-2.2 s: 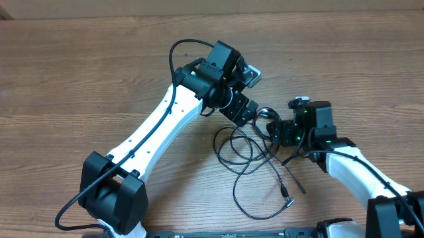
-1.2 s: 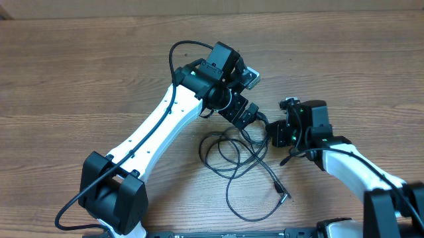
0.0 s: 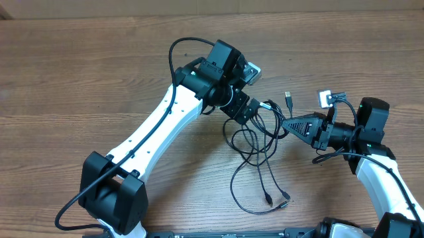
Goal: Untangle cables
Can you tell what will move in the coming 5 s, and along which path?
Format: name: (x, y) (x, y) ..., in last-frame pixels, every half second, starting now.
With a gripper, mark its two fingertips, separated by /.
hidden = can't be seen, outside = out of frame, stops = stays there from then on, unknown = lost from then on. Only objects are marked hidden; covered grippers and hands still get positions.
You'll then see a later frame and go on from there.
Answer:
black cable with dark plugs: (261, 138) (254, 131) (248, 128) (236, 129) (227, 133) (229, 134) (227, 135) (225, 136) (228, 134) (238, 130) (248, 129)
black cable with silver plugs: (255, 155) (252, 149) (246, 146) (238, 147) (230, 152) (230, 152) (229, 153) (227, 153) (229, 151) (235, 146) (242, 146)
thin black cable: (257, 139) (250, 134) (243, 133) (231, 134) (222, 138) (223, 138) (222, 139) (221, 140) (223, 138) (232, 134) (240, 134)
robot's left gripper: (232, 95)/(255, 112) (247, 105)/(247, 105) (228, 104)/(229, 105) (228, 101)/(228, 101) (240, 107)/(241, 109) (207, 100)/(237, 109) (208, 105)/(236, 113) (208, 109)/(234, 117) (221, 118)/(221, 118) (245, 100)/(245, 100) (268, 111)/(268, 111)
robot's right gripper: (282, 123)/(282, 123) (282, 124)/(282, 124) (284, 119)/(284, 119) (285, 118)/(293, 122) stops

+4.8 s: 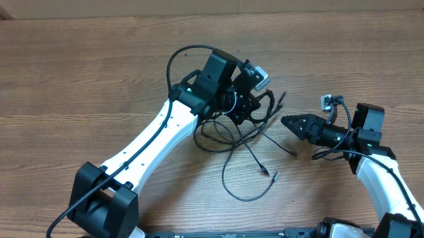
black cable with dark plugs: (244, 127) (254, 132) (264, 138) (261, 137) (251, 137) (258, 136) (263, 128) (217, 103) (178, 102) (209, 102) (229, 95)
black cable with silver plugs: (238, 143) (248, 151) (258, 158) (258, 158) (253, 155) (261, 152) (266, 139) (221, 104) (183, 98) (217, 93) (241, 90)
thin black cable: (237, 131) (245, 139) (254, 146) (252, 146) (245, 145) (254, 143) (260, 133) (216, 105) (176, 103) (206, 104) (226, 96)
robot's left gripper: (259, 105)/(259, 105) (277, 119)/(277, 120) (282, 126)/(282, 126) (250, 107)/(250, 107) (248, 101)/(248, 101) (286, 127)/(286, 127) (276, 95)/(276, 95) (169, 54)/(170, 54) (151, 36)/(151, 36) (247, 42)/(247, 42) (209, 44)/(209, 45)
robot's right gripper: (283, 120)/(291, 123) (285, 121)/(295, 125) (286, 121)/(297, 126) (286, 120)/(294, 123) (283, 122)/(284, 118) (271, 118)/(278, 121) (277, 117)/(292, 128) (280, 118)/(298, 130) stops

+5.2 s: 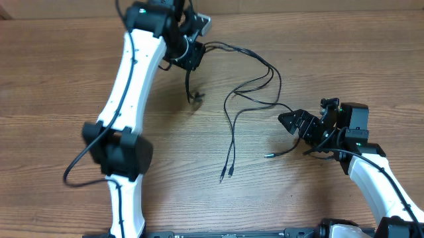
black cable with dark plugs: (237, 93) (232, 98) (227, 97) (227, 97) (227, 97) (227, 97) (227, 97) (227, 97) (227, 97) (227, 98) (225, 91)
black cable with silver plugs: (250, 89) (244, 92) (240, 88) (239, 87) (239, 87) (239, 87) (239, 87) (239, 87) (239, 87) (239, 85) (239, 77)
thin black cable: (235, 93) (229, 97) (225, 96) (224, 96) (224, 96) (224, 96) (224, 96) (224, 96) (224, 96) (224, 97) (223, 91)
robot's left gripper: (198, 65)/(198, 65) (179, 94)/(205, 99) (169, 62)/(200, 69) (173, 44)/(204, 52) (188, 54)/(212, 62) (189, 58)/(213, 65) (199, 62)/(207, 65) (196, 60)/(211, 64) (196, 60)/(211, 65) (204, 65)/(204, 65) (201, 59)/(201, 59)

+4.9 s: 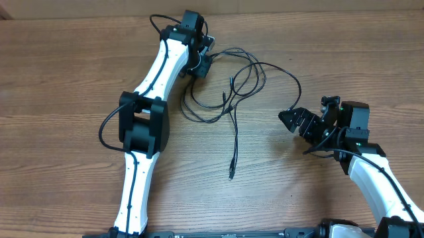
black cable with dark plugs: (227, 99) (206, 98) (175, 118) (175, 118) (175, 118) (175, 118) (175, 118) (176, 88) (162, 53) (149, 105) (215, 123)
black cable with silver plugs: (240, 84) (216, 80) (179, 93) stops
thin black cable: (225, 99) (210, 85) (191, 87) stops
robot's left gripper: (201, 72)/(201, 72) outside (173, 6)/(173, 6) (173, 61)/(205, 67) (174, 89)/(202, 92) (153, 55)/(187, 60) (168, 89)/(185, 89) (182, 66)/(182, 66) (118, 23)/(118, 23) (163, 47)/(163, 47) (223, 88)/(223, 88)
robot's right gripper: (281, 116)/(299, 127) (281, 116)/(299, 128) (281, 117)/(299, 129) (281, 117)/(299, 129) (281, 117)/(300, 129) (281, 118)/(300, 129) (282, 117)/(301, 129) (282, 117)/(301, 129) (279, 119)/(298, 130) (288, 100)/(311, 81) (286, 132)/(298, 86)

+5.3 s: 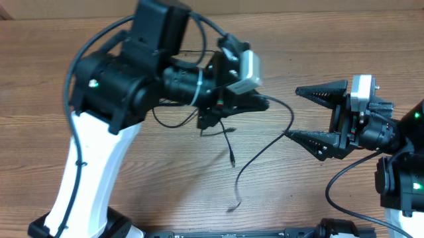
black cable with dark plugs: (258, 136) (268, 130) (281, 127) (308, 118) (333, 108) (364, 115) (384, 133) (388, 137) stops
robot's left gripper: (265, 104)/(265, 105) (285, 110)/(285, 111) (290, 95)/(289, 142) (262, 74)/(272, 120) (255, 69)/(266, 114) (255, 69)/(266, 114) (255, 69)/(266, 114) (255, 69)/(266, 114) (255, 69)/(266, 114) (255, 69)/(266, 114) (197, 80)/(222, 104)
robot's right gripper: (287, 129)/(296, 92) (291, 110)/(291, 110) (293, 87)/(293, 87) (340, 62)/(340, 62) (391, 59)/(391, 59) outside outside outside (323, 56)/(348, 65) (289, 83)/(314, 91) (289, 83)/(314, 90)

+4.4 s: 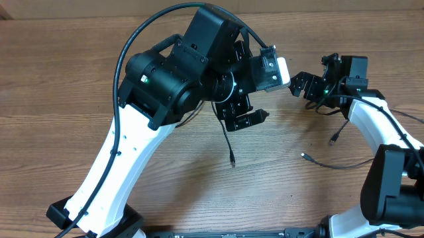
black cable with silver plugs: (179, 93) (179, 93) (179, 93) (179, 93) (179, 93) (180, 92) (209, 60) (224, 73) (237, 92) (255, 92) (253, 69)
robot's left gripper: (255, 69)/(266, 114) (205, 76)/(230, 105) (181, 99)/(207, 115) (193, 96)/(212, 107) (192, 111)/(208, 121) (192, 104)/(192, 104) (182, 25)/(183, 25) (195, 30)/(195, 30) (246, 66)/(246, 66) (271, 93)/(271, 93) (204, 44)/(204, 44)
robot's right gripper: (290, 83)/(314, 90) (289, 83)/(314, 90) (290, 82)/(314, 89) (290, 82)/(314, 89) (290, 81)/(314, 89) (290, 81)/(314, 88) (282, 75)/(303, 80) (283, 56)/(305, 43) (255, 55)/(282, 31) (275, 37)/(289, 32) (292, 38)/(292, 38)

